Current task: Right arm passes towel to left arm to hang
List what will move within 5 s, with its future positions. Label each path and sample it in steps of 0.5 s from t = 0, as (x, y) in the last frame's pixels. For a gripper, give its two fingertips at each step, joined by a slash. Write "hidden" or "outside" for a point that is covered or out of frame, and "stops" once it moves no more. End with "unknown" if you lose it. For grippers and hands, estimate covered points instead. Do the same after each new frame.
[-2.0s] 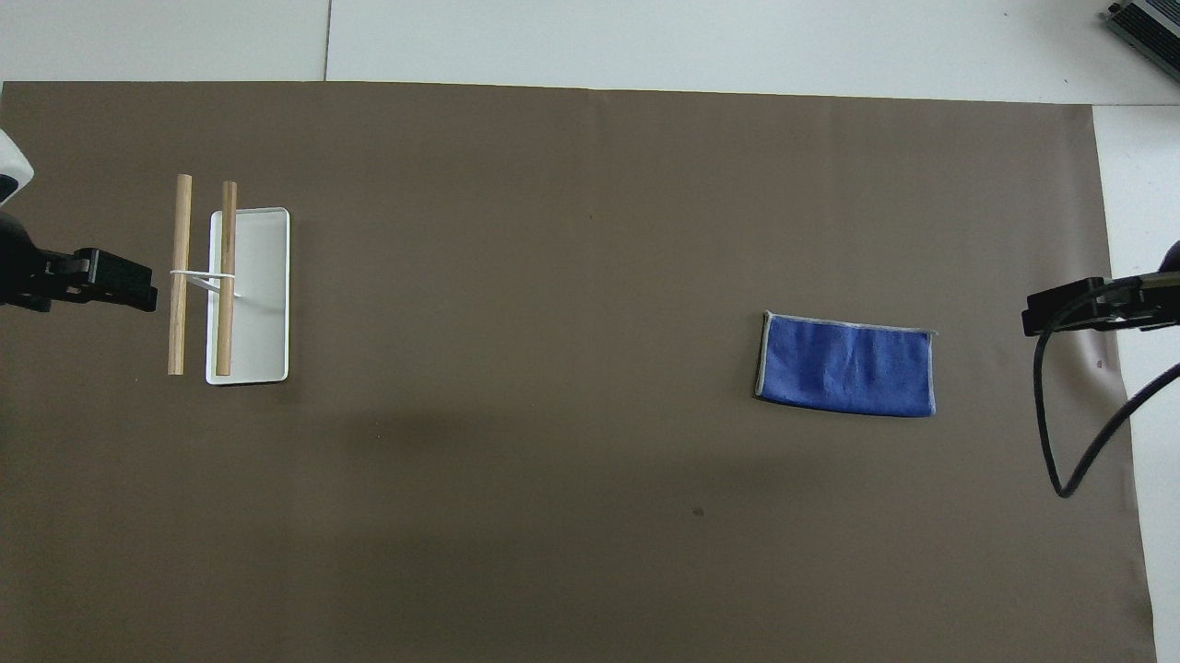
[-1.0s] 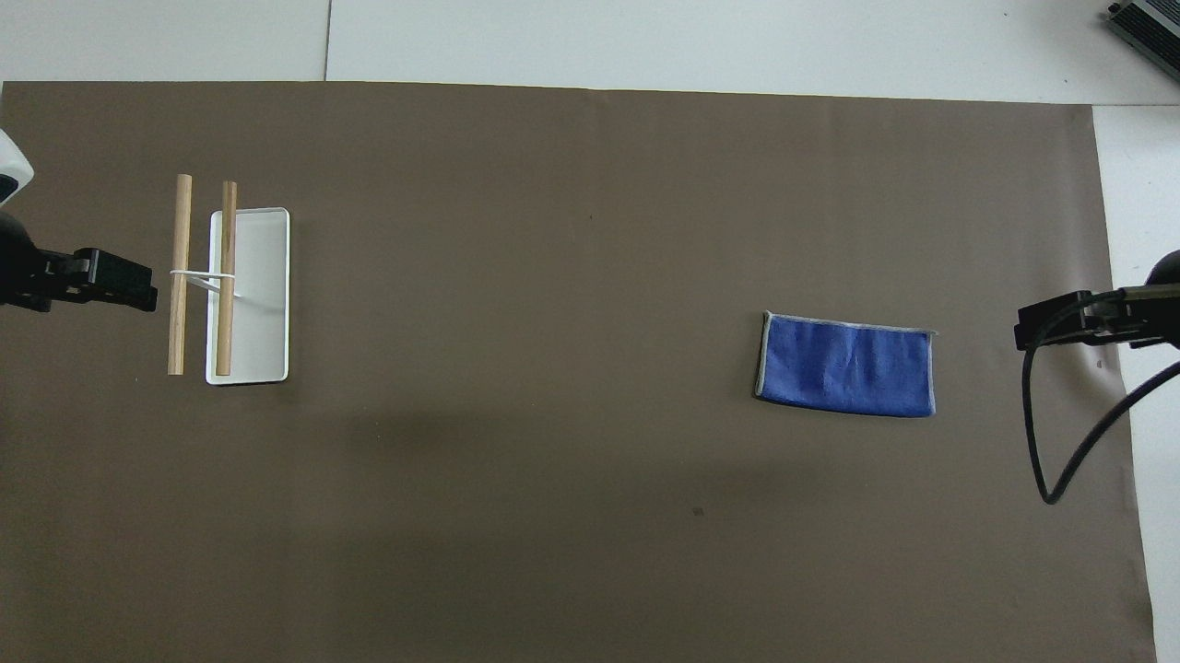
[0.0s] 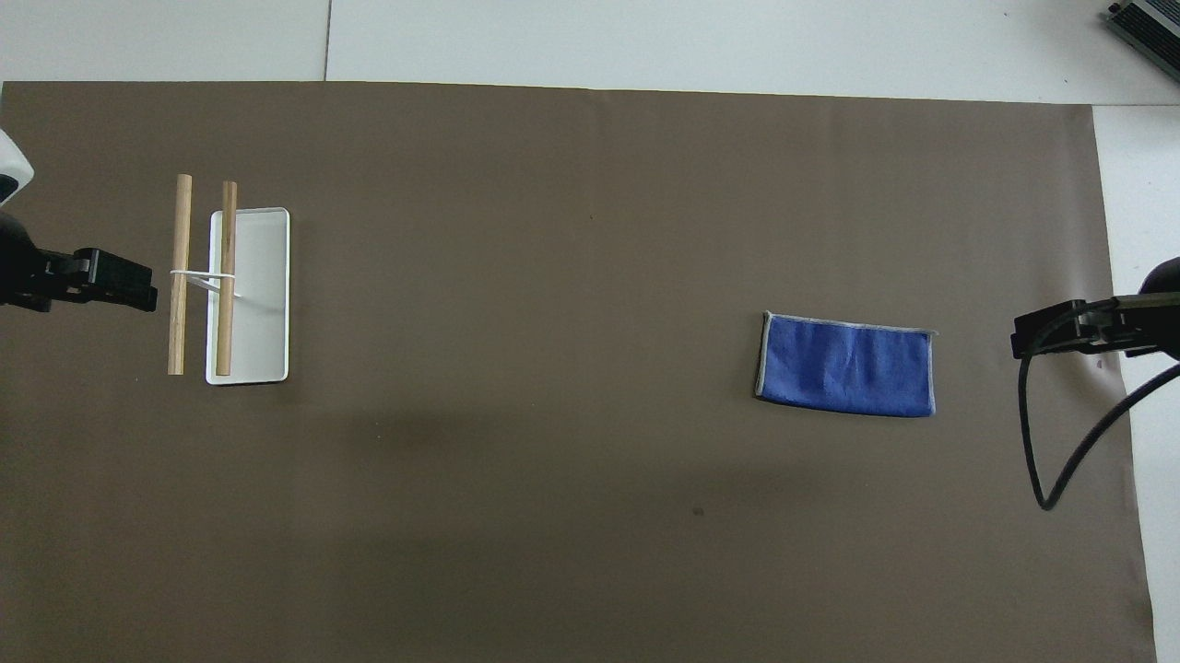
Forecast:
blue towel: (846, 365) (846, 365) (846, 365) (846, 365) (846, 365) (846, 365) (847, 365) (849, 364) (839, 354) (813, 323) (795, 293)
robot's right gripper: (1127, 346)/(1021, 346) (1124, 356)/(1019, 355) (1080, 339)/(985, 340) (974, 328)/(899, 330) (907, 362)/(842, 368) (901, 372)/(837, 380) (897, 374)/(838, 382) (875, 377)/(861, 379) (867, 367)/(863, 367) (853, 335)/(849, 334) (814, 293)/(811, 291)

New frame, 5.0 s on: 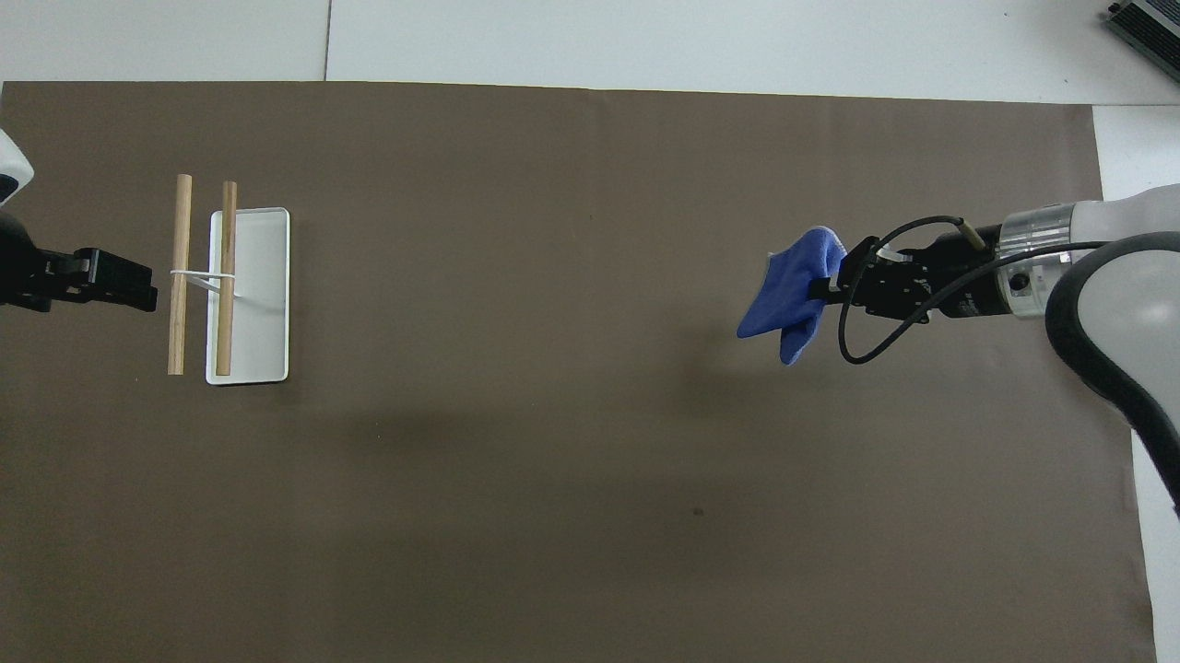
blue towel: (795, 293) (746, 262) (698, 263) (672, 265) (657, 268) (610, 255) (573, 255) (552, 260) (551, 260) (551, 263) (540, 263)
robot's left gripper: (146, 298)/(46, 299) (146, 298)/(46, 299) (146, 298)/(46, 299) (146, 299)/(46, 300) (241, 286)/(162, 325) (420, 248)/(394, 335) (451, 229)/(478, 323) (458, 214)/(495, 303) (495, 224)/(519, 283) (512, 251)/(513, 253) (476, 232)/(476, 234)
robot's right gripper: (814, 293)/(811, 291) (771, 256)/(770, 251) (725, 248)/(725, 242) (700, 251)/(700, 245) (683, 252)/(682, 246) (634, 248)/(634, 242) (603, 241)/(604, 235) (588, 246)/(589, 240) (587, 247)/(588, 240) (579, 251)/(580, 244) (589, 279)/(591, 235)

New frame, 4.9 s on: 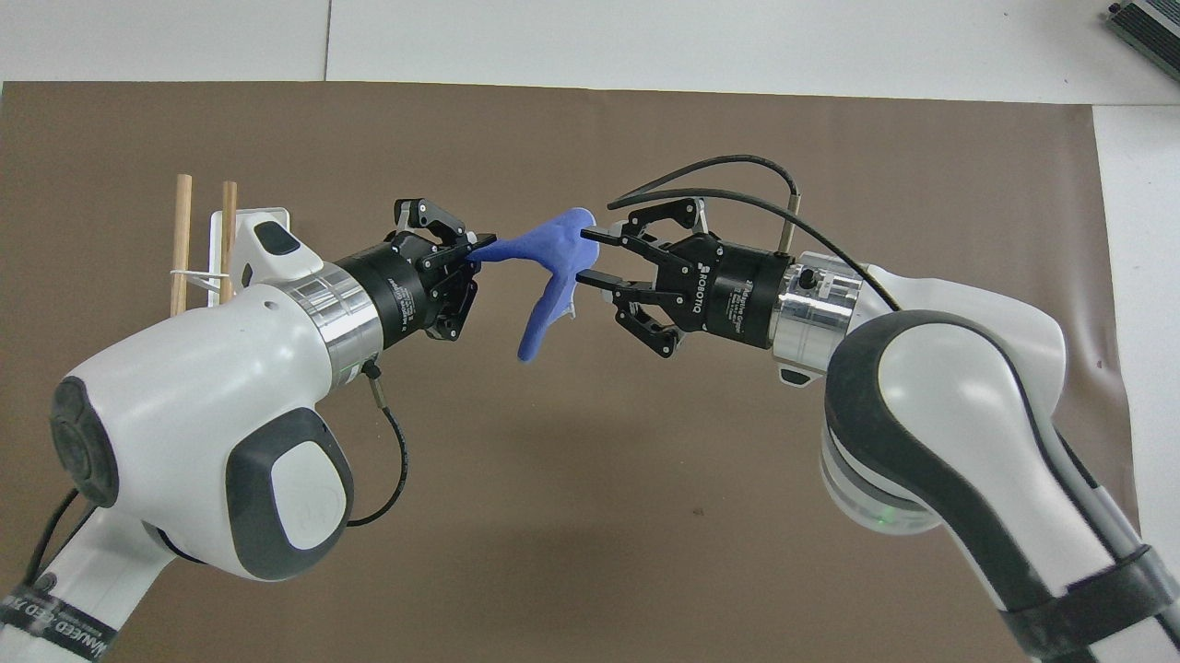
blue towel: (551, 267) (468, 236) (317, 236) (260, 243) (220, 245) (193, 242) (197, 247) (215, 250) stops
robot's left gripper: (487, 238)/(487, 240) (446, 225)/(446, 227) (286, 186)/(286, 188) (207, 187)/(207, 188) (148, 186)/(148, 187) (91, 187)/(91, 189) (113, 241)/(113, 242) (118, 232)/(115, 279) (122, 233)/(76, 283) (58, 234)/outside (68, 280)/outside
robot's right gripper: (583, 270)/(586, 235) (681, 304)/(651, 233) (824, 310)/(759, 279) (963, 314)/(880, 297) (1056, 319)/(959, 306) (1074, 320)/(976, 311) (1093, 319)/(992, 315) (1096, 328)/(994, 323) stops

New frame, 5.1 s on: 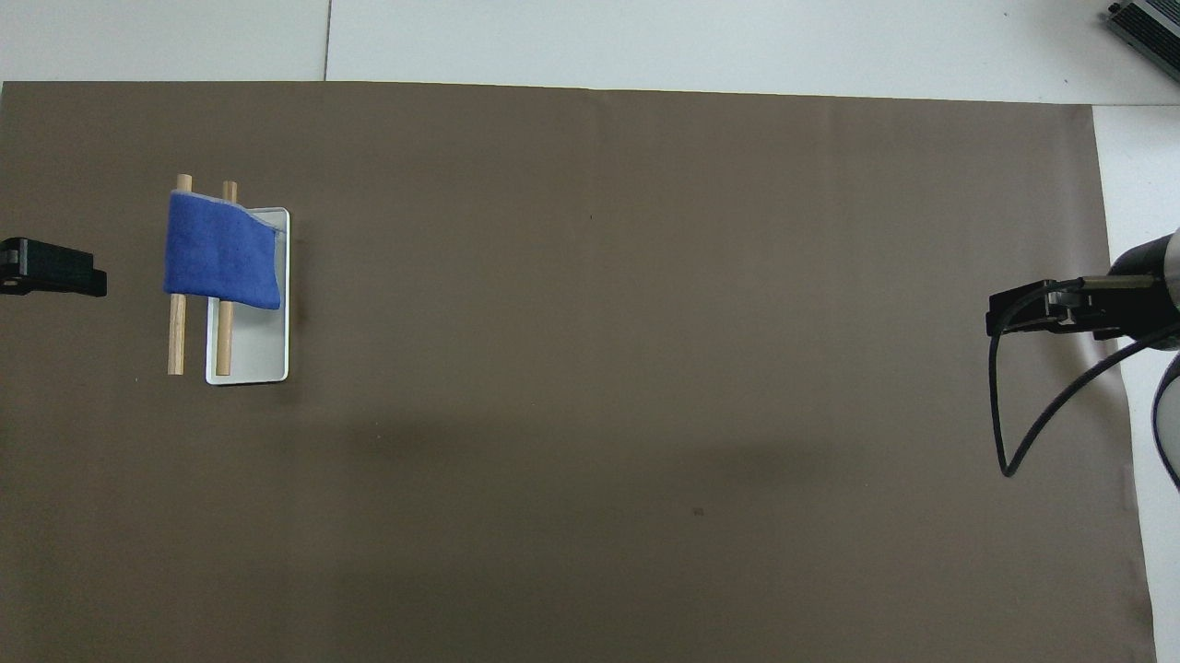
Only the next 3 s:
robot's left gripper: (94, 282)/outside (120, 285)/(17, 288) (145, 285)/(44, 285) (148, 291)/(50, 292) (136, 289)/(34, 287) (133, 288)/(30, 287) (117, 287)/(13, 287)

